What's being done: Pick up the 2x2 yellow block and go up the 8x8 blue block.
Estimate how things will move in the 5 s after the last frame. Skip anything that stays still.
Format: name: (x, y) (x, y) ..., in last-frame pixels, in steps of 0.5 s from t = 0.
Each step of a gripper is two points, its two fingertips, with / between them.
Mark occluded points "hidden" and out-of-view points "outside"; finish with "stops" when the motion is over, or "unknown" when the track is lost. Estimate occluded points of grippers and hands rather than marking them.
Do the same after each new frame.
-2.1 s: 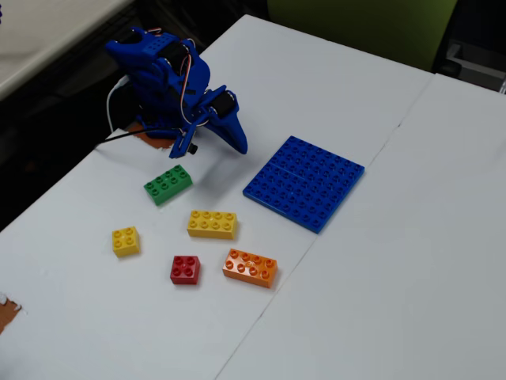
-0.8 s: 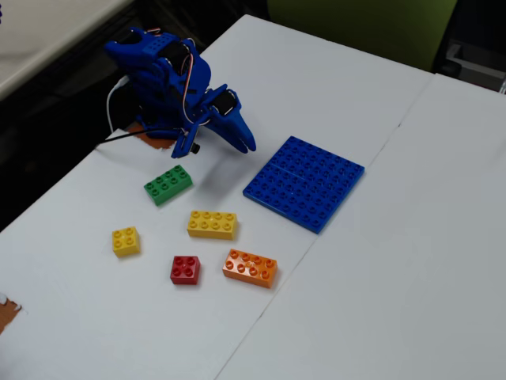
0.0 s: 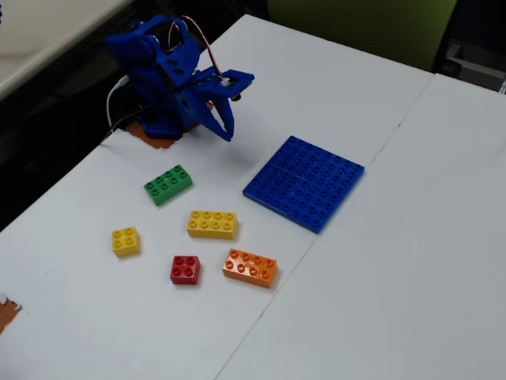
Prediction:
yellow 2x2 block: (126, 241) (126, 241) (126, 241) (126, 241) (126, 241) (126, 241) (127, 240) (129, 210) (195, 121) (269, 85) (322, 101)
blue robot gripper: (229, 141)/(232, 138) (178, 148)/(195, 144) (123, 203)/(169, 188) (107, 234)/(155, 214) (94, 249)/(139, 228) (101, 253)/(139, 231) (110, 250)/(138, 233) (116, 219)/(142, 204) (181, 133)/(208, 114) (257, 99)/(280, 77) (311, 116)/(328, 92)

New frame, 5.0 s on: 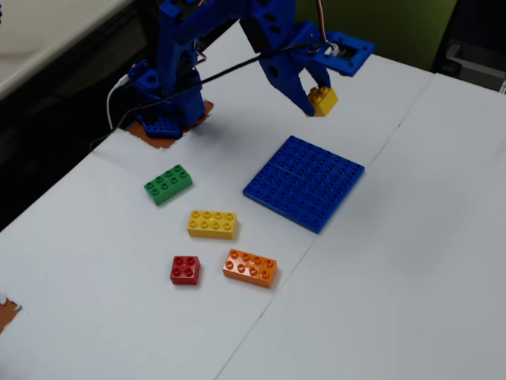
yellow 2x2 block: (322, 101) (299, 142) stops
blue robot gripper: (311, 116)/(328, 92) (288, 153)/(305, 131) stops

